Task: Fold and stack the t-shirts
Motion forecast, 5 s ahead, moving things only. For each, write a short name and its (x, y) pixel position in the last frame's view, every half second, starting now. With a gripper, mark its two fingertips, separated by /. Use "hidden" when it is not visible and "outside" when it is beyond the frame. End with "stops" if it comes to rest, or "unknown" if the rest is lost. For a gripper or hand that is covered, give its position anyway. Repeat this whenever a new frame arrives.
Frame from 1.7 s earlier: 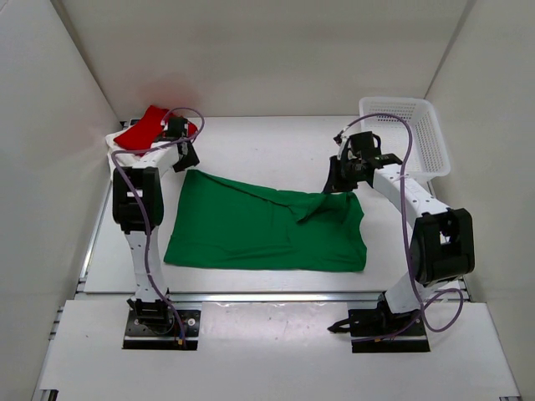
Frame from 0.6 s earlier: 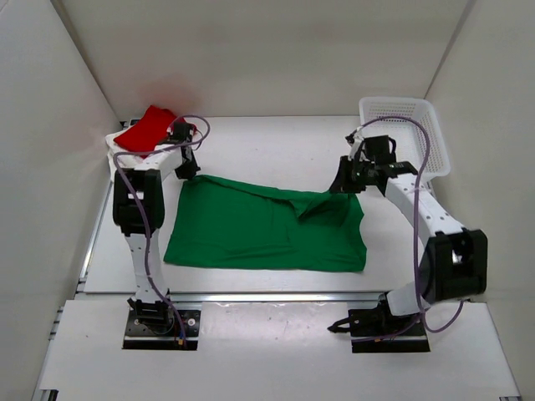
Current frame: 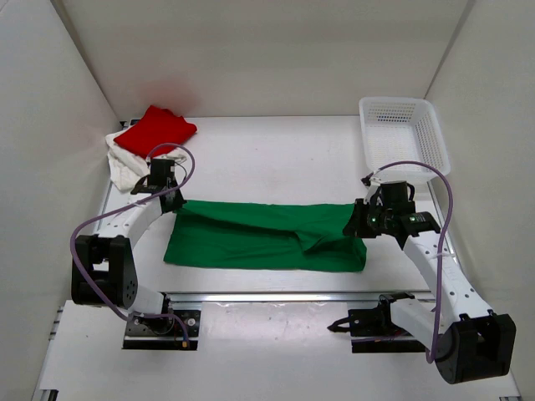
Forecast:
green t-shirt: (267, 236) (267, 236) (267, 236) (267, 236) (267, 236) (268, 237) (268, 237) (268, 237) (258, 220) (246, 199) (240, 188)
robot's left gripper: (176, 204)/(176, 204) (207, 204)/(212, 203) (242, 235)/(244, 235) (247, 232)/(249, 231) (248, 230)/(250, 230) (247, 227)/(249, 226) (245, 228)/(247, 228) (226, 226)/(227, 225) (215, 218)/(218, 216) (222, 209)/(226, 207) (217, 221)/(218, 221)
robot's right gripper: (343, 231)/(345, 231) (346, 242)/(350, 242) (315, 243)/(318, 242) (302, 254)/(308, 252) (306, 255)/(308, 254) (298, 248)/(300, 247) (330, 228)/(332, 228) (328, 227)/(330, 228) (323, 240)/(325, 241) (288, 183)/(290, 183) (268, 189)/(277, 187)

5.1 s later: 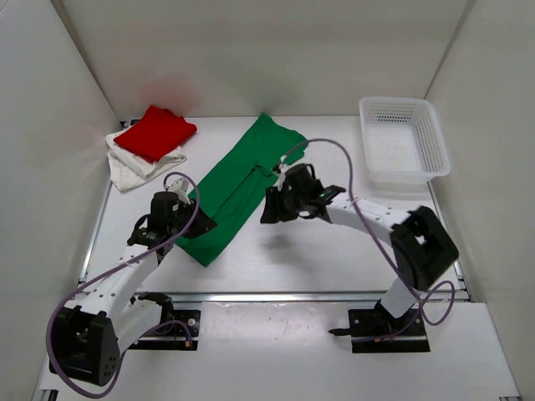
green t-shirt: (240, 187) (240, 187) (256, 194) (263, 197) (263, 197) (265, 191) (268, 185) stops
robot's left gripper: (214, 224)/(216, 223) (215, 225)/(218, 224) (221, 230)/(224, 230) (214, 256)/(224, 254) (220, 259)/(225, 258) (226, 271)/(226, 271) (235, 223)/(235, 223) (240, 188)/(240, 188) (229, 178)/(237, 175) (242, 210)/(246, 208) (242, 224)/(246, 222)
robot's right gripper: (261, 220)/(271, 219) (233, 227)/(242, 227) (277, 231)/(278, 231) (295, 259)/(305, 260) (286, 270)/(292, 270) (289, 285)/(290, 285) (301, 226)/(303, 226) (305, 189)/(306, 190) (304, 185)/(310, 187) (272, 190)/(274, 190) (275, 180)/(276, 180)

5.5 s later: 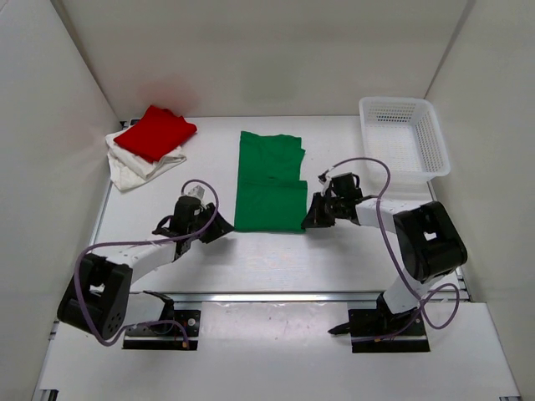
green t-shirt: (270, 184) (270, 184) (270, 184) (271, 216) (272, 222) (274, 207) (275, 191) (274, 191) (273, 192) (274, 192) (272, 186)
robot's left gripper: (226, 231)/(233, 228) (231, 231)/(239, 226) (237, 227)/(237, 227) (230, 272)/(230, 272) (238, 219)/(238, 219) (243, 175)/(243, 175) (226, 163)/(229, 161) (257, 211)/(260, 210) (243, 200)/(251, 195) (232, 194)/(245, 189) (250, 186)/(250, 186)
robot's right gripper: (300, 225)/(302, 225) (301, 225)/(310, 228) (298, 228)/(300, 228) (296, 281)/(298, 281) (308, 214)/(309, 215) (308, 168)/(309, 168) (306, 160)/(309, 161) (291, 174)/(292, 175) (293, 174)/(296, 175) (292, 217)/(294, 218) (295, 205)/(301, 206)

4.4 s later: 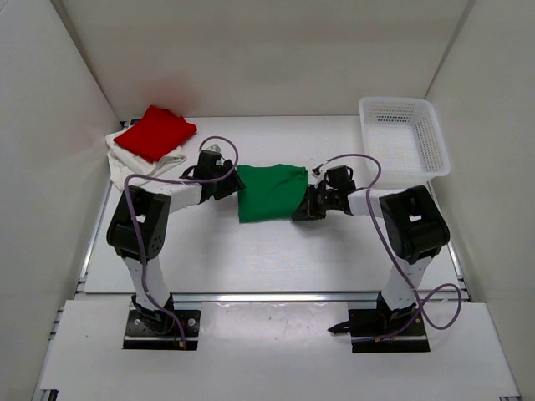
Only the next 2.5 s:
green t-shirt: (273, 192) (275, 192) (240, 125) (157, 134) (152, 134) (152, 134)
robot's left gripper: (232, 192)/(244, 186) (247, 188)/(247, 188) (232, 114)/(232, 114) (142, 173)/(155, 153) (219, 194)/(240, 186) (190, 231)/(211, 221)
robot's right gripper: (291, 216)/(293, 217) (294, 202)/(300, 204) (303, 223)/(309, 225) (302, 247)/(308, 248) (295, 259)/(315, 259) (291, 259)/(309, 251)

